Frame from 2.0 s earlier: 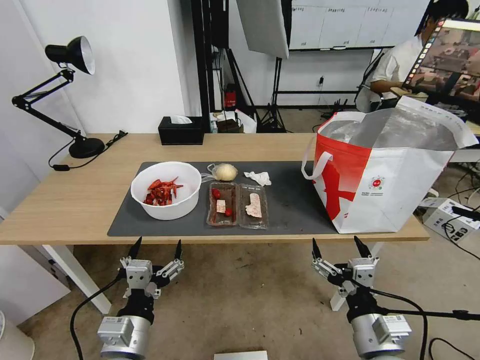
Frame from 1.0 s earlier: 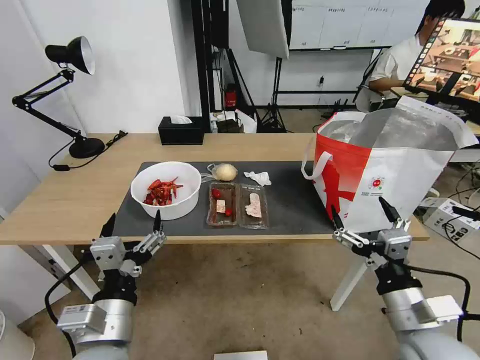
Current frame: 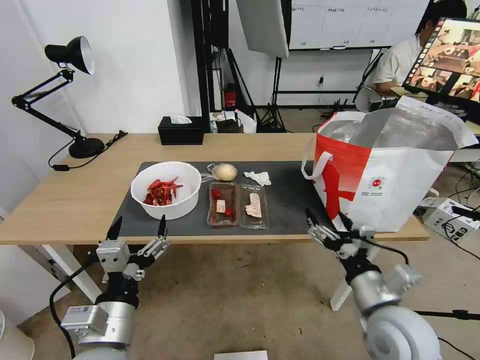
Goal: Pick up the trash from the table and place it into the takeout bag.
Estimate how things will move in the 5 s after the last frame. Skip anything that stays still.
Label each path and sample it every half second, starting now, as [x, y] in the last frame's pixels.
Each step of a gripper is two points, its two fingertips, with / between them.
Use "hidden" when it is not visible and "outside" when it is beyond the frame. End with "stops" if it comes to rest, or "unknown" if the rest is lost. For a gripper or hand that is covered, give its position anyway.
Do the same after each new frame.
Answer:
clear plastic clamshell food box: [238, 205] [238, 205] [238, 205] [238, 205] [238, 205] [238, 205] [239, 204] [238, 201] [232, 199] [228, 200] [224, 201]
robot's left gripper: [119, 220]/[163, 217] [115, 223]/[158, 218] [114, 225]/[157, 221] [112, 226]/[155, 222] [111, 224]/[154, 221] [111, 224]/[153, 220] [109, 224]/[152, 220] [107, 224]/[151, 220] [103, 224]/[146, 219] [98, 223]/[142, 217] [98, 219]/[141, 214]
robot's right gripper: [333, 214]/[304, 209] [282, 227]/[266, 204] [257, 230]/[244, 205] [249, 232]/[237, 206] [253, 233]/[241, 207] [254, 231]/[243, 205] [257, 225]/[245, 199] [266, 211]/[249, 189] [249, 189]/[228, 171] [225, 188]/[204, 169] [225, 186]/[204, 168]

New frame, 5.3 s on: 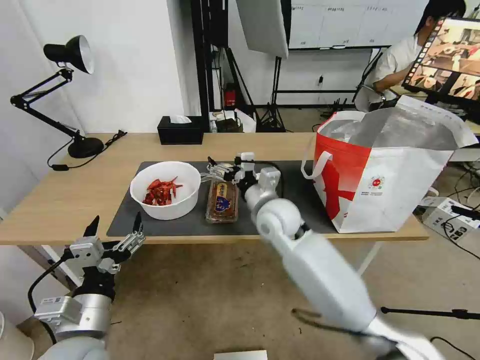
robot's left gripper: [97, 219]/[140, 214] [100, 216]/[142, 211] [108, 216]/[149, 212] [116, 217]/[155, 213] [130, 213]/[166, 210] [169, 213]/[196, 208] [185, 220]/[206, 209] [186, 215]/[206, 203] [191, 217]/[210, 205] [197, 216]/[216, 205] [200, 219]/[221, 208]
robot's right gripper: [237, 158]/[209, 159] [223, 166]/[213, 173] [220, 178]/[219, 178] [220, 183]/[220, 184] [222, 186]/[222, 186] [227, 187]/[227, 187] [227, 191]/[227, 191] [220, 191]/[220, 191] [222, 191]/[222, 191] [226, 190]/[225, 190] [227, 190]/[227, 190]

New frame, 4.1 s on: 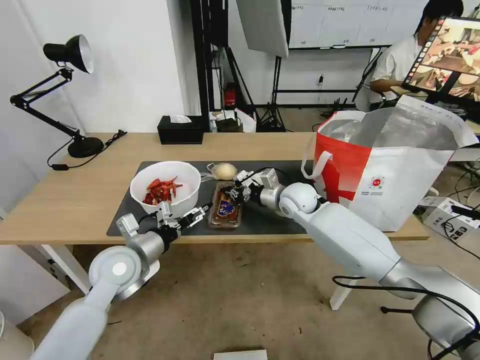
clear plastic clamshell food box: [226, 205] [227, 205] [228, 205] [229, 205] [230, 205] [230, 201] [228, 191] [226, 181] [242, 136] [263, 84] [311, 82]
robot's left gripper: [192, 216]/[212, 204] [196, 216]/[216, 205] [201, 218]/[221, 208] [209, 218]/[229, 207] [215, 218]/[230, 209] [222, 215]/[225, 213] [223, 214]/[223, 214] [218, 194]/[218, 194] [201, 144]/[201, 144] [237, 98]/[238, 98] [305, 86]/[305, 86]
robot's right gripper: [222, 190]/[222, 190] [226, 190]/[226, 190] [227, 190]/[227, 190] [226, 190]/[226, 190] [227, 190]/[227, 190] [227, 190]/[227, 190] [227, 185]/[227, 185] [251, 144]/[244, 146] [291, 175]/[269, 184] [329, 211]/[295, 225] [336, 235]/[299, 248]

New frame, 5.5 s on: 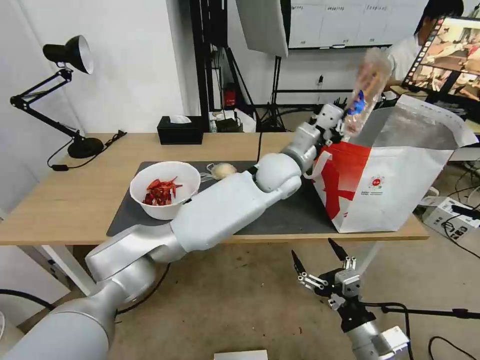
clear plastic clamshell food box: [367, 93] [373, 119] [377, 135] hidden hidden hidden hidden hidden hidden hidden hidden
robot's left gripper: [349, 110]/[349, 110] [358, 119]/[358, 119] [348, 117]/[365, 126] [315, 109]/[351, 120] [226, 147]/[258, 159] [173, 182]/[207, 193] [135, 221]/[170, 229] [131, 231]/[166, 237] [135, 228]/[169, 235] [136, 228]/[170, 235] [141, 226]/[176, 233]
robot's right gripper: [329, 241]/[293, 253] [328, 241]/[293, 253] [328, 242]/[293, 254] [333, 238]/[296, 250] [334, 233]/[297, 244] [340, 233]/[302, 241] [336, 249]/[301, 256] [335, 251]/[299, 259] [333, 251]/[298, 260] [326, 242]/[290, 253] [304, 201]/[270, 216]

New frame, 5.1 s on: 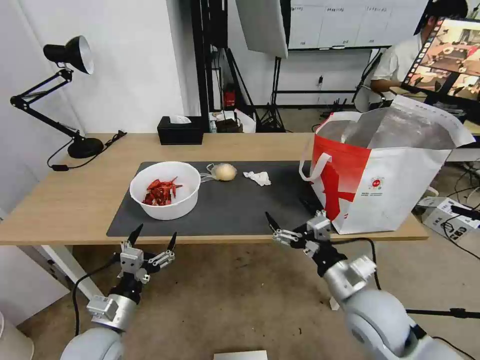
crumpled white tissue: [259, 178] [259, 178] [259, 178] [259, 178] [259, 178] [258, 177] [256, 166] [278, 121] [362, 94] [359, 112] hidden
robot's left gripper: [141, 226]/[176, 234] [139, 226]/[174, 234] [139, 228]/[173, 234] [138, 231]/[172, 237] [137, 230]/[171, 236] [139, 232]/[173, 238] [141, 231]/[174, 238] [139, 230]/[173, 236] [152, 225]/[186, 232] [157, 224]/[191, 232] [158, 223]/[191, 232]
robot's right gripper: [301, 200]/[268, 215] [278, 184]/[249, 192] [276, 164]/[248, 166] [276, 171]/[250, 171] [273, 174]/[247, 174] [269, 177]/[255, 176] [257, 165]/[256, 165] [280, 117]/[280, 118] [366, 94]/[366, 94] [367, 114]/[361, 114] [374, 113]/[345, 113]

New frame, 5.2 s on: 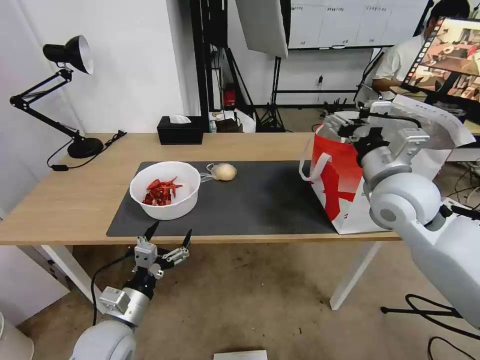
robot's left gripper: [158, 223]/[191, 231] [159, 223]/[193, 231] [159, 227]/[193, 235] [157, 231]/[191, 238] [159, 233]/[193, 241] [157, 233]/[191, 241] [154, 233]/[188, 240] stops
robot's right gripper: [362, 105]/[327, 105] [310, 149]/[278, 158] [307, 235]/[276, 245] [302, 248]/[271, 258] [301, 244]/[270, 254] [289, 210]/[260, 220] [260, 156]/[233, 162] [243, 156]/[218, 160] [238, 163]/[214, 169] [233, 170]/[216, 173] [231, 170]/[227, 171]

